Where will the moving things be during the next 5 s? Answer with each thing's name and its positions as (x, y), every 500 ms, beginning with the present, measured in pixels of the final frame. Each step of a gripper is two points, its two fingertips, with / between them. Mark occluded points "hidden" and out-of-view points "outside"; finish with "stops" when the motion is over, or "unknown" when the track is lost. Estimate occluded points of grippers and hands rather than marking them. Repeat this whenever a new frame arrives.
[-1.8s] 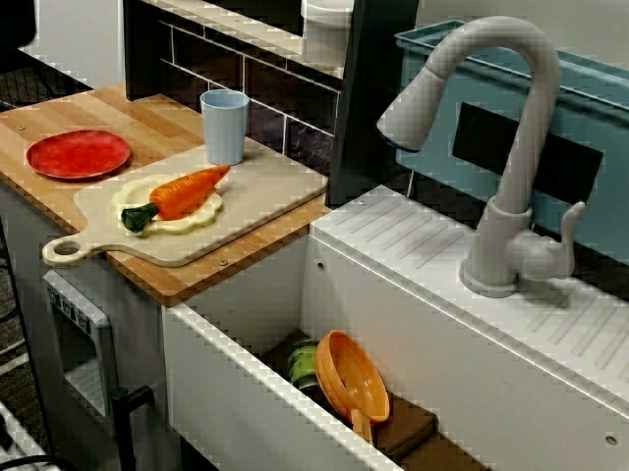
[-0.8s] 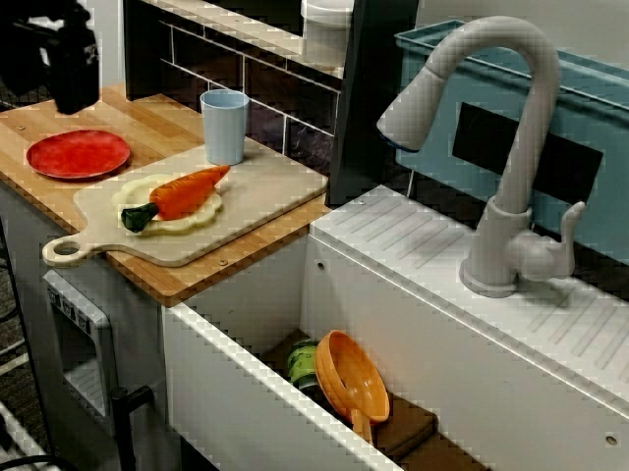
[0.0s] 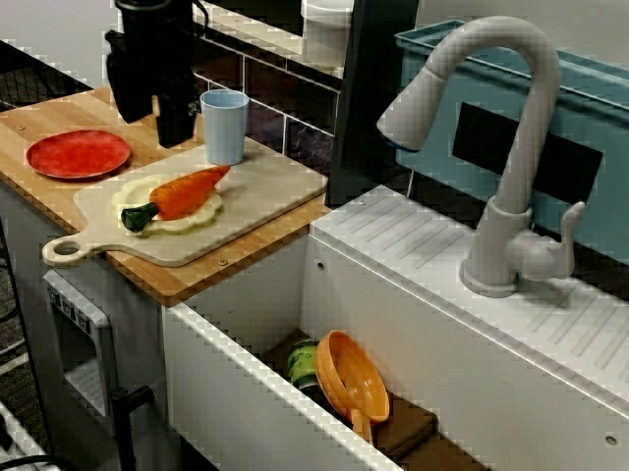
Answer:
orange toy carrot: (179, 196) (179, 196) (179, 196) (175, 195) (168, 193) (160, 191) (151, 183) (124, 151) (87, 112) (74, 114) (68, 127)
black robot gripper: (134, 120)/(174, 145) (147, 134)/(189, 160) (161, 149)/(203, 174) (158, 162)/(202, 186) (144, 174)/(190, 196) (140, 181)/(180, 201) (137, 177)/(171, 194) (111, 146)/(146, 162) (76, 106)/(111, 121) (62, 108)/(97, 123) (56, 122)/(89, 137)

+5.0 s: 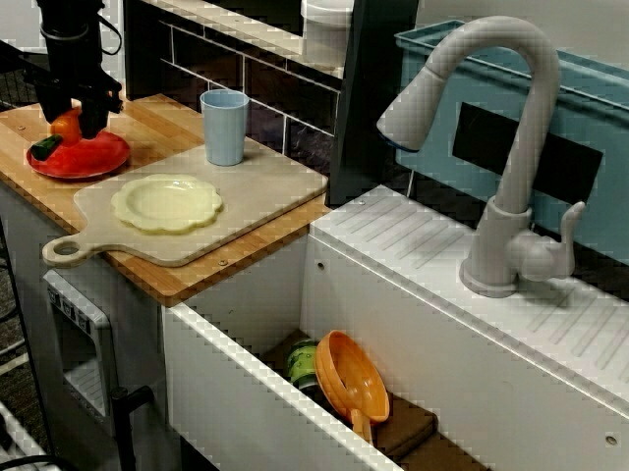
orange toy carrot: (68, 127) (73, 146) (81, 153) (88, 155) (93, 153) stops
black robot gripper: (56, 122)/(89, 137) (62, 140)/(94, 155) (60, 138)/(99, 153) (60, 130)/(105, 145) (76, 116)/(121, 128) (98, 107)/(137, 122) (97, 118)/(135, 136) (85, 132)/(122, 152) (72, 150)/(109, 172) (71, 170)/(107, 196) (69, 191)/(106, 220)

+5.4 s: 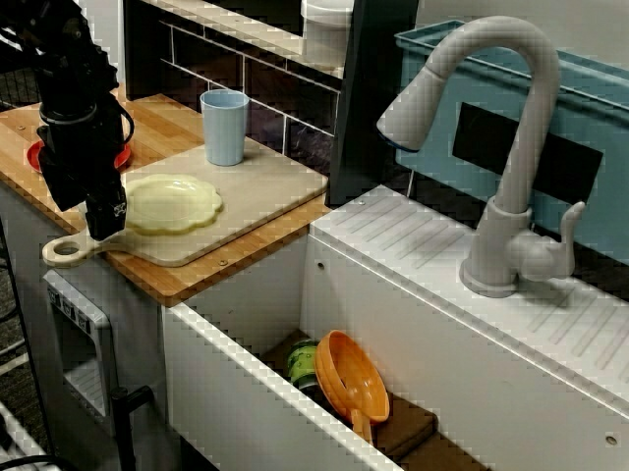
pale yellow scalloped plate: (167, 203) (167, 203) (167, 203) (167, 203) (167, 203) (173, 202) (195, 193) (208, 190) stops
black robot gripper: (68, 208)/(104, 238) (73, 210)/(100, 231) (78, 213)/(95, 224) (84, 216)/(93, 219) (90, 222)/(99, 225) (96, 226)/(105, 227) (120, 215)/(129, 217) (132, 208)/(141, 210) (117, 204)/(139, 213) (99, 183)/(132, 197) (82, 161)/(125, 182)

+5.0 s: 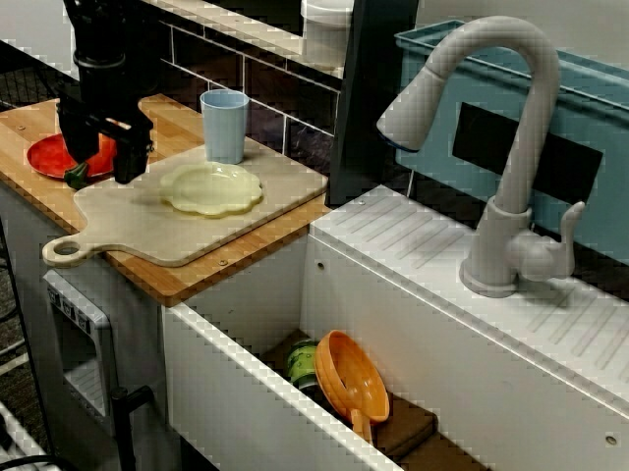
orange toy carrot: (93, 153) (93, 153) (93, 153) (95, 154) (97, 154) (97, 154) (102, 144) (118, 118) (141, 117) (157, 123) (171, 140)
black robot gripper: (82, 161)/(125, 182) (72, 135)/(117, 155) (63, 131)/(111, 147) (70, 140)/(120, 156) (78, 149)/(129, 165) (81, 149)/(121, 163) (89, 138)/(124, 152) (105, 112)/(140, 126) (128, 111)/(162, 126) (144, 117)/(179, 133) (160, 133)/(195, 150)

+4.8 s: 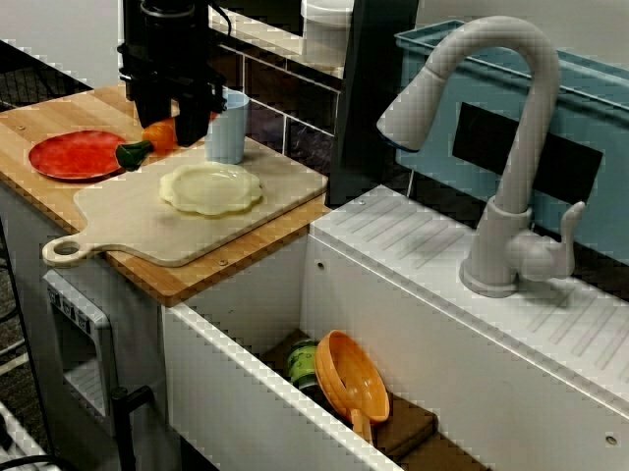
orange toy carrot: (164, 134) (182, 148) (200, 161) (194, 163) (191, 167) (186, 174) (200, 183) stops
black robot gripper: (153, 129)/(188, 145) (171, 141)/(205, 157) (189, 153)/(222, 170) (182, 154)/(216, 172) (181, 159)/(213, 176) (171, 164)/(207, 181) (165, 167)/(212, 185) (158, 144)/(205, 159) (142, 110)/(193, 120) (152, 103)/(206, 108) (163, 95)/(219, 97)

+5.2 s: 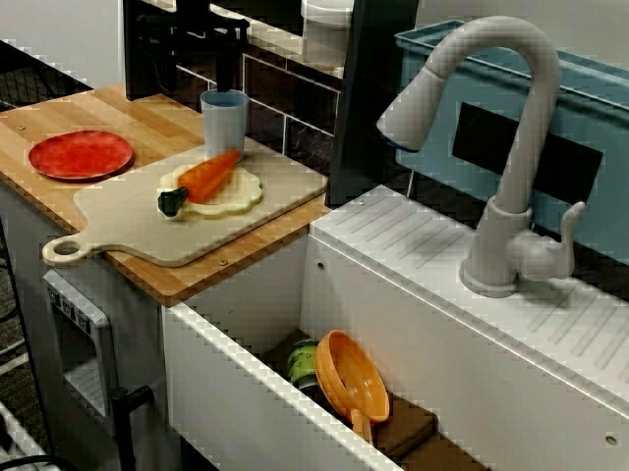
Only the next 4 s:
light blue cup: (225, 127) (225, 127) (225, 127) (226, 126) (223, 126) (216, 122) (200, 97) (177, 83) (150, 93)
black robot gripper: (167, 92)/(224, 92) (170, 98)/(226, 99) (173, 107)/(229, 108) (186, 115)/(223, 115) (195, 119)/(211, 118) (188, 114)/(204, 113) (170, 88)/(186, 87) (145, 73)/(161, 72) (116, 83)/(133, 81)

